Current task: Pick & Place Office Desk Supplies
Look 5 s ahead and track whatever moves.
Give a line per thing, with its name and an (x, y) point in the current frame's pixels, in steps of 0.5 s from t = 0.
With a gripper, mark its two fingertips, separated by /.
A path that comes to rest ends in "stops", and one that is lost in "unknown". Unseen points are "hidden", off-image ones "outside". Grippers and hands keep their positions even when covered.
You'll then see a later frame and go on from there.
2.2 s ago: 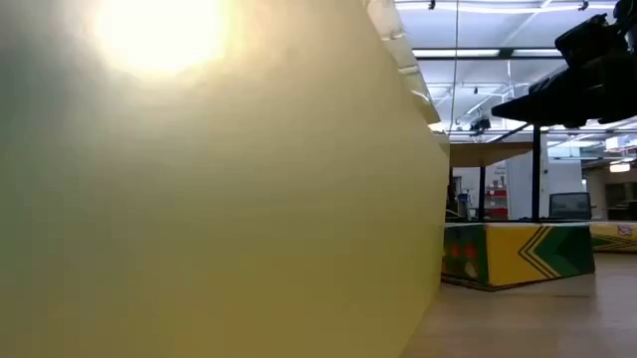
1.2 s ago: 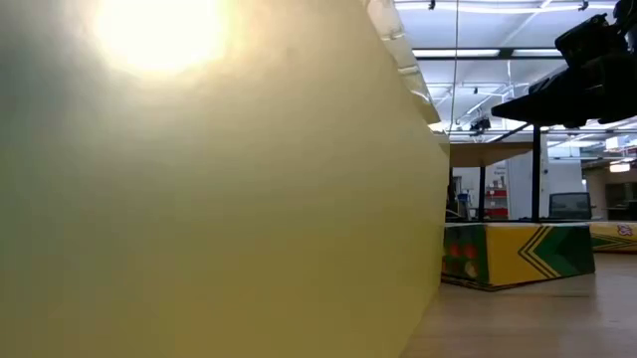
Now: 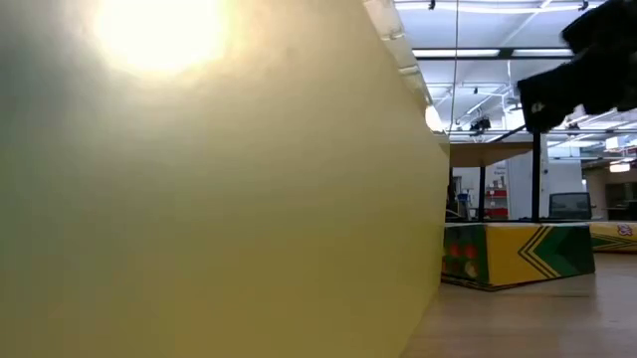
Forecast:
robot's left gripper: (85, 78)/(50, 73) (85, 78)/(50, 73) (85, 78)/(50, 73) (86, 74)/(54, 78) (116, 32)/(91, 14) (149, 4)/outside (189, 93)/(193, 81) (190, 149)/(200, 139) (176, 172)/(190, 163) (161, 209)/(179, 203) (156, 232)/(175, 228)
robot's right gripper: (522, 87)/(522, 87) (580, 49)/(579, 49) (584, 75)/(584, 75) stops

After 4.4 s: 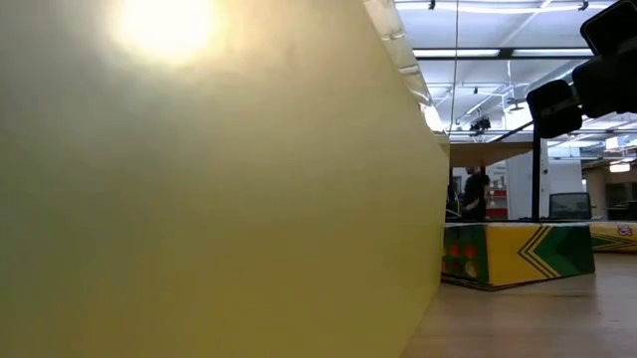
robot's left gripper: (165, 201)/(183, 194) (159, 226)/(178, 222) (158, 234)/(170, 232) (166, 233)/(167, 233) (184, 196)/(184, 196) (200, 138)/(200, 138) (198, 71)/(198, 71) outside outside outside outside

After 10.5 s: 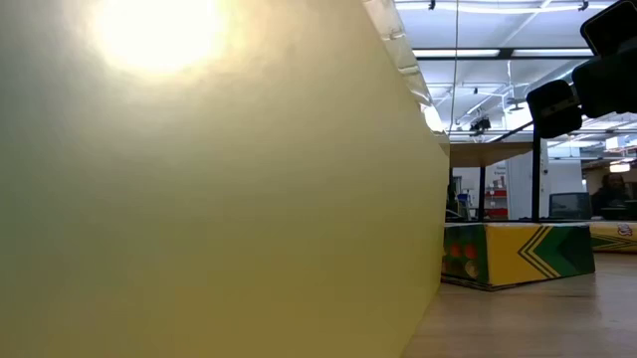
robot's left gripper: outside outside outside outside (6, 169)/(25, 165) outside outside outside outside outside outside

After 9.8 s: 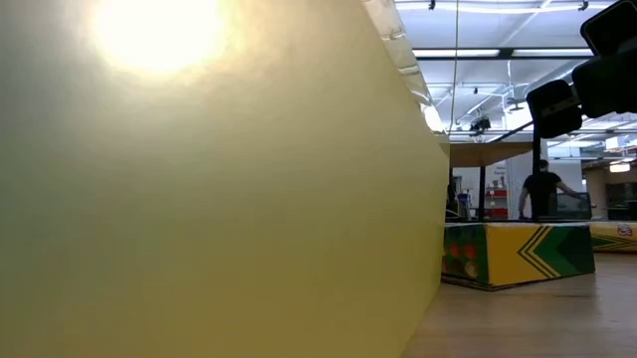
robot's left gripper: outside outside outside outside (2, 129)/(10, 121) (82, 147)/(87, 139) (75, 217)/(76, 217) (61, 244)/(59, 248) (61, 245)/(60, 247) (61, 245)/(61, 246) (71, 209)/(71, 209)

